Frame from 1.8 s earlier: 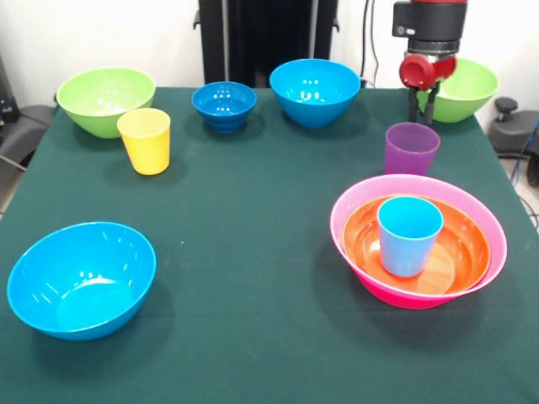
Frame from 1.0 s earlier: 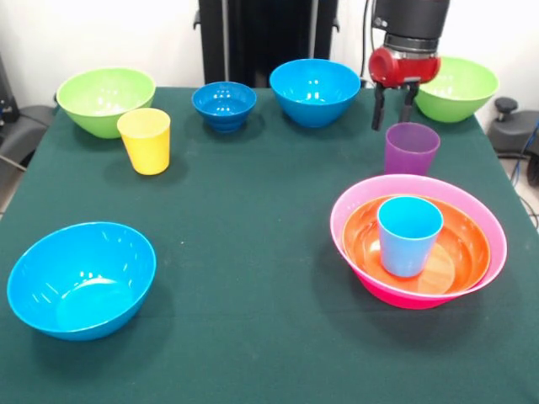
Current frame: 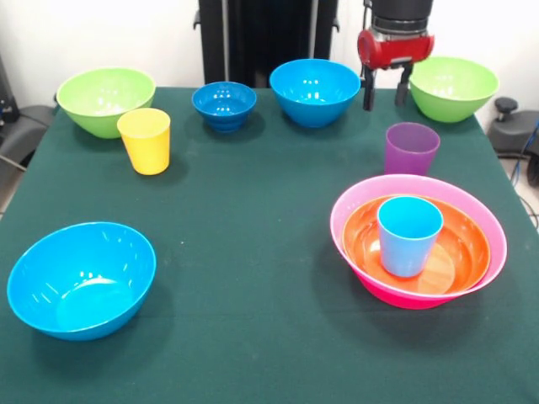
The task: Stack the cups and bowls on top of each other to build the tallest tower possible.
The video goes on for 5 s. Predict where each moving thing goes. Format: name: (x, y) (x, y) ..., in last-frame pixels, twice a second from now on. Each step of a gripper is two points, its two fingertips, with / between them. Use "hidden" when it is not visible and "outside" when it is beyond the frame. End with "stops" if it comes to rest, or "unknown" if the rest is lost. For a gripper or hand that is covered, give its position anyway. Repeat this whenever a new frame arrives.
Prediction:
light green bowl: (454, 89) (454, 89) (454, 89) (454, 89) (454, 89) (453, 89) (450, 88) (445, 88) stops
gripper: (400, 103)/(378, 107) (418, 82)/(395, 88) (436, 76)/(415, 83) (440, 76)/(420, 84) (427, 79)/(408, 88) (416, 80)/(398, 88) (412, 81)/(394, 90) (407, 84)/(388, 92) (407, 85)/(388, 93) (413, 91)/(394, 100) (421, 97)/(402, 106)

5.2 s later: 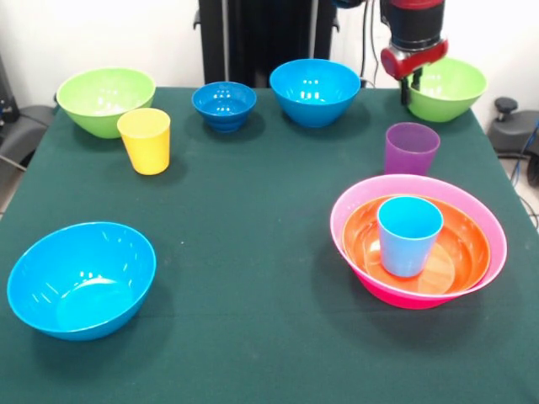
light green bowl: (442, 88) (445, 89) (451, 98) (457, 98) (464, 86) (477, 81) (464, 102) (419, 137) (403, 167) (408, 170) (401, 143)
light blue cup: (408, 236) (408, 236) (408, 236) (408, 236) (408, 236) (408, 236) (408, 236) (408, 236) (404, 252) (380, 243) (383, 236)
gripper: (415, 102)/(415, 102) (419, 103)/(419, 103) (425, 104)/(425, 104) (421, 104)/(421, 104) (423, 93)/(423, 93) (438, 89)/(438, 89) (422, 110)/(422, 110) (372, 146)/(372, 146) (347, 174)/(347, 174) (355, 179)/(355, 179) (348, 157)/(348, 157)

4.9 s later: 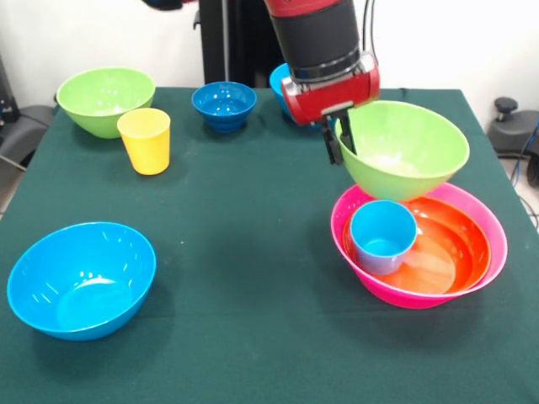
light green bowl: (402, 150) (400, 118) (411, 111) (417, 115) (408, 135) (394, 150) (386, 165) (382, 177) (387, 183) (393, 184) (393, 184)
gripper: (351, 164)/(351, 164) (349, 129)/(349, 129) (365, 114)/(365, 114) (370, 125)/(370, 125) (353, 150)/(353, 150) (336, 161)/(336, 161) (332, 183)/(332, 183) (329, 197)/(329, 197) (335, 205)/(335, 205) (341, 205)/(341, 205) (341, 206)/(341, 206)

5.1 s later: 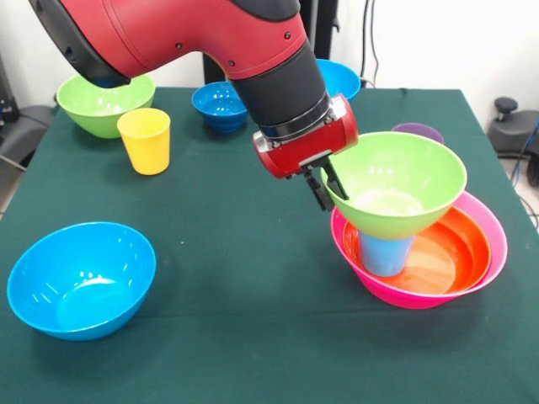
light green bowl: (393, 184) (392, 185) (398, 194) (403, 199) stops
light blue cup: (387, 236) (387, 237) (390, 244) (393, 249) stops
gripper: (341, 206)/(341, 206) (340, 206)/(340, 206) (341, 213)/(341, 213) (346, 221)/(346, 221) (345, 219)/(345, 219) (362, 211)/(328, 225) (355, 207)/(321, 221) (347, 190)/(313, 204) (324, 158)/(289, 172) (257, 123)/(225, 137) (206, 123)/(176, 136)

